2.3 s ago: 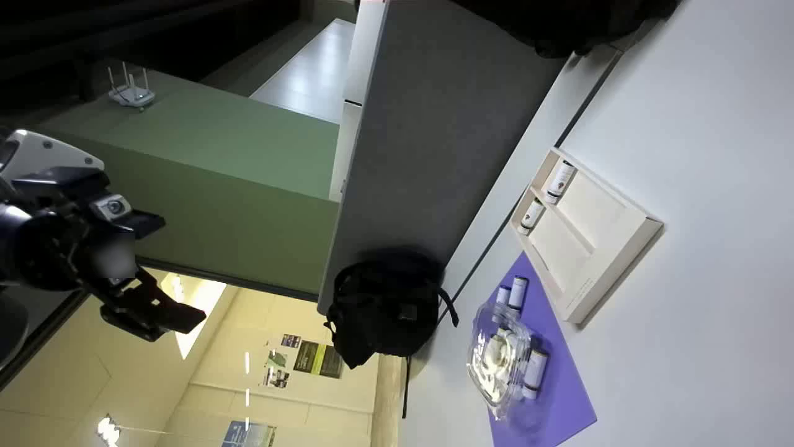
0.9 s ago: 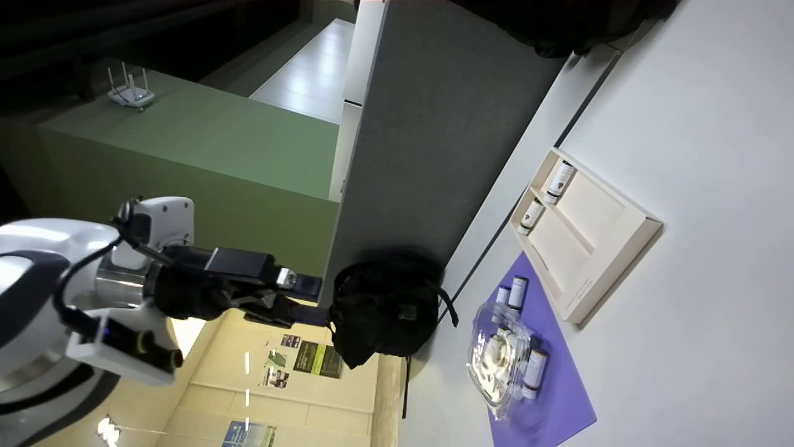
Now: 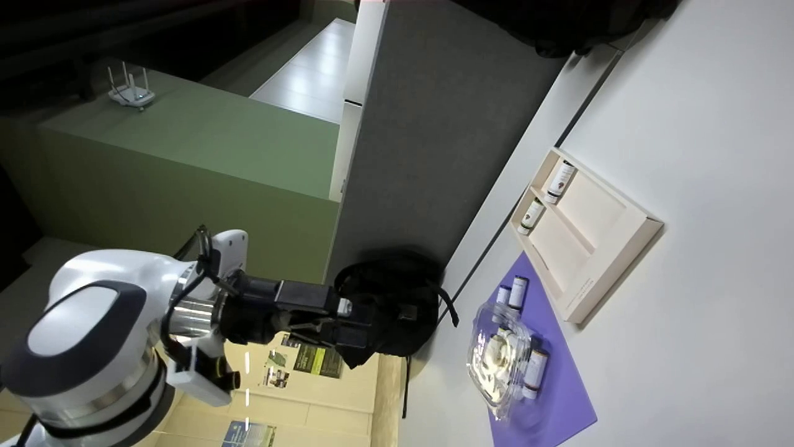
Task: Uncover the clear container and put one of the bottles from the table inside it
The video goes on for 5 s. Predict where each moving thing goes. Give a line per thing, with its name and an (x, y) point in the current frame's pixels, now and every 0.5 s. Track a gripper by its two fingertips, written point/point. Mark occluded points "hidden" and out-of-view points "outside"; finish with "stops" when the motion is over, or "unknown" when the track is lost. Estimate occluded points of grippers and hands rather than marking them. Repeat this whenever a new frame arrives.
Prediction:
gripper: (372, 314)/(366, 338) (418, 351)/(383, 367) (417, 349)/(383, 367) (377, 330)/(340, 345) (359, 344)/(316, 357) (366, 350)/(321, 361) (409, 413)/(357, 406) outside/(387, 437) outside/(396, 441) (469, 442)/(415, 420) (506, 416)/(451, 395)

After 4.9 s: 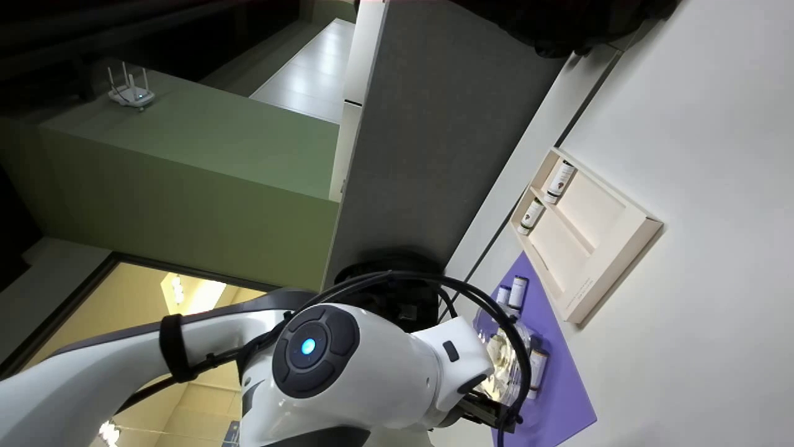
gripper: (502, 416)/(448, 396) (519, 419)/(464, 397) (512, 418)/(459, 397) (497, 410)/(445, 390) (496, 418)/(445, 396) (500, 432)/(448, 407) (499, 431)/(447, 406) (499, 420)/(448, 396) (499, 427)/(449, 399) (497, 446)/(448, 415) (503, 430)/(454, 400)

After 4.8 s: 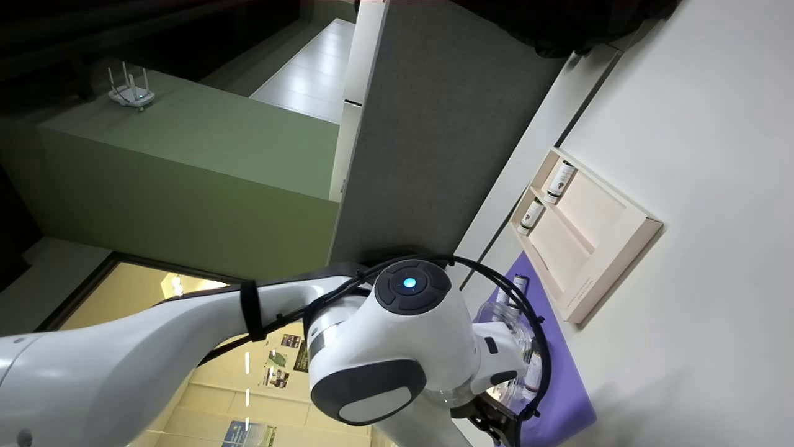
gripper: (500, 438)/(451, 407) (505, 423)/(456, 393) (502, 414)/(453, 385) (496, 403)/(446, 381) (485, 398)/(434, 380) (472, 399)/(419, 384) (469, 384)/(413, 370) (475, 388)/(419, 373) (491, 413)/(435, 395) (495, 422)/(440, 402) (495, 419)/(442, 399)

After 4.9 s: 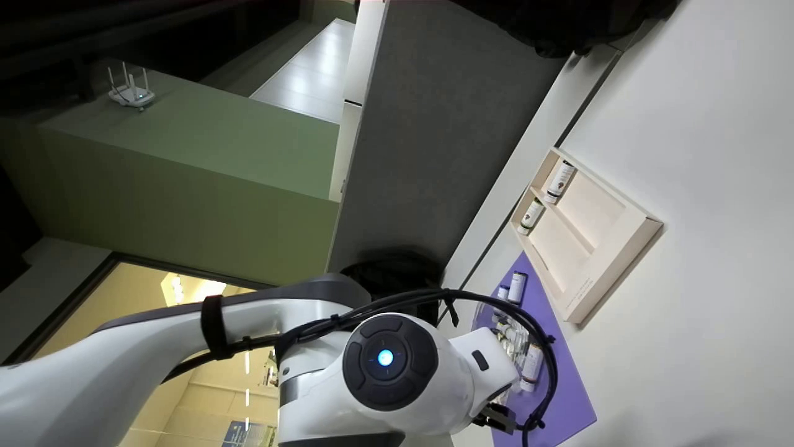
clear plastic container with hinged lid: (505, 355) (505, 355) (505, 351) (505, 346) (503, 340) (502, 334) (502, 329) stops
gripper: (495, 419)/(441, 399) (497, 422)/(445, 400) (499, 419)/(448, 397) (498, 409)/(447, 391) (495, 397)/(444, 386) (496, 386)/(444, 378) (495, 375)/(443, 372) (494, 361)/(443, 364) (493, 350)/(443, 357) (480, 346)/(430, 355) (468, 334)/(418, 345)

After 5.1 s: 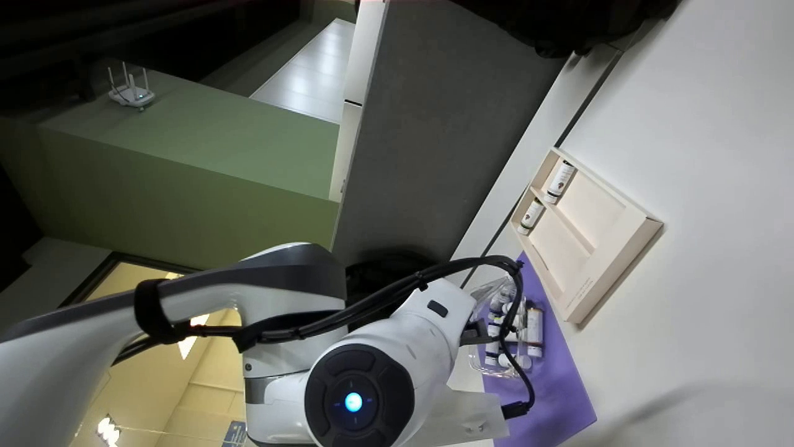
clear plastic container with hinged lid: (502, 325) (502, 321) (501, 316) (501, 312) (506, 305) stops
gripper: (467, 329)/(417, 341) (465, 313)/(415, 325) (453, 298)/(405, 312) (436, 274)/(390, 286) (425, 256)/(379, 265) (425, 258)/(379, 267) (424, 258)/(379, 267) (427, 265)/(387, 269) (421, 263)/(388, 268) (447, 267)/(417, 271) (470, 282)/(441, 284)

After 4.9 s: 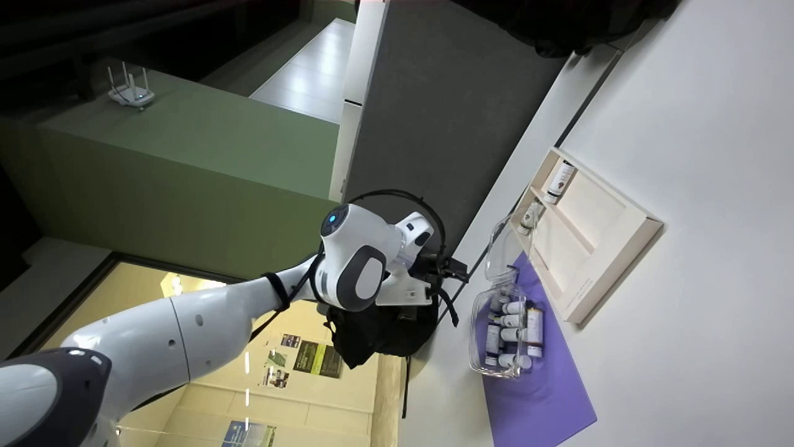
gripper: (467, 279)/(437, 282) (478, 282)/(449, 284) (482, 287)/(452, 289) (479, 305)/(449, 306) (473, 328)/(443, 328) (465, 327)/(435, 328) (458, 324)/(428, 326) (468, 314)/(440, 319) (481, 309)/(454, 313) (489, 310)/(462, 313) (492, 308)/(466, 309)

